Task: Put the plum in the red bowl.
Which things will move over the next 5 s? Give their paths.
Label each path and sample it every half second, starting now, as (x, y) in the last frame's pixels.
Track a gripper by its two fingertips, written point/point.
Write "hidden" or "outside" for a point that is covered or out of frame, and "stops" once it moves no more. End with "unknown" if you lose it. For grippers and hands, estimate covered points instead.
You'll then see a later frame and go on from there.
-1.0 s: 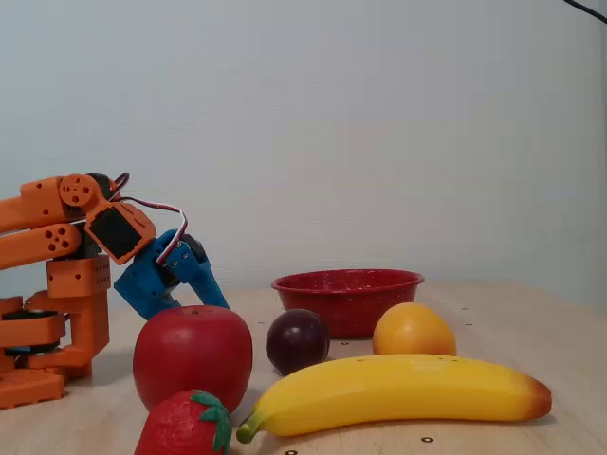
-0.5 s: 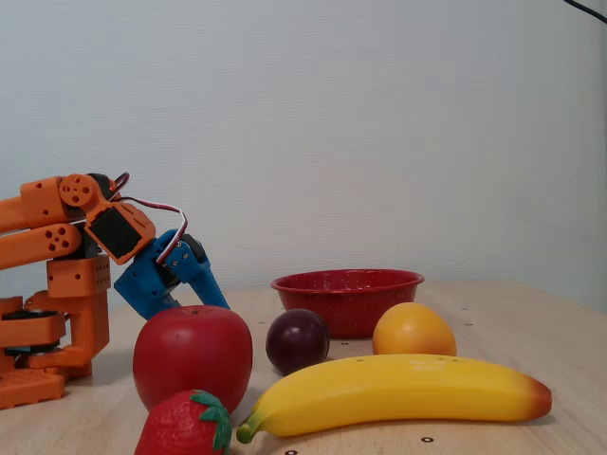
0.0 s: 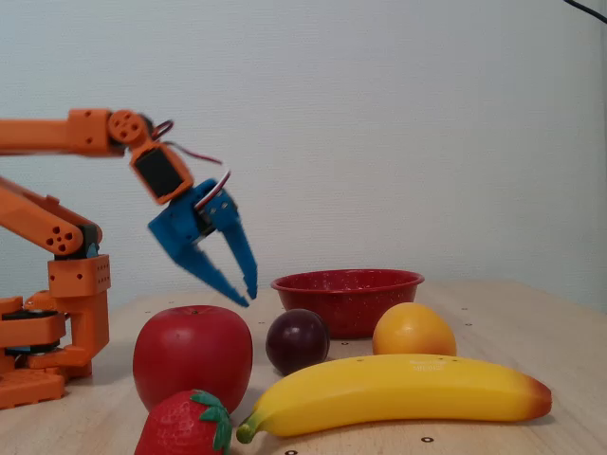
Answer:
dark purple plum: (298, 343) (298, 343) (298, 343) (298, 343) (316, 339) (327, 338) (325, 316) (334, 191) (323, 230) (334, 283) (376, 298)
blue gripper: (248, 305)/(254, 299) (233, 309)/(297, 295) (228, 319)/(337, 297) (261, 350)/(366, 321) (284, 373)/(395, 339) (294, 369)/(373, 354) (291, 337)/(371, 333) (315, 220)/(370, 190) (307, 256)/(354, 231) (303, 263)/(356, 236) (319, 213)/(351, 197)

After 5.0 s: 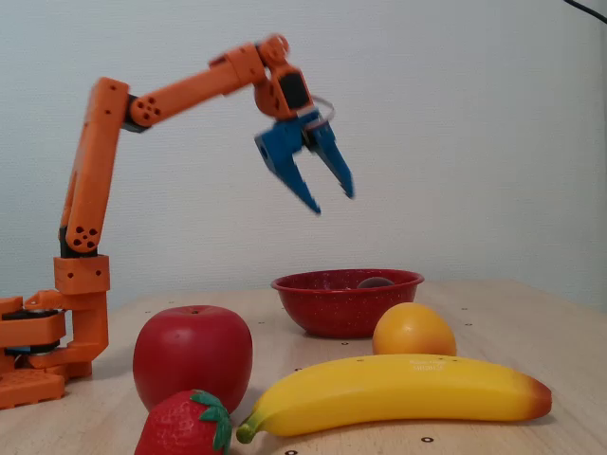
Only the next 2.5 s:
blue gripper: (319, 213)/(351, 197) (283, 191)/(289, 184) (235, 234)/(241, 227) (219, 309)/(225, 303) (239, 339)/(247, 331) (239, 339)/(247, 331)

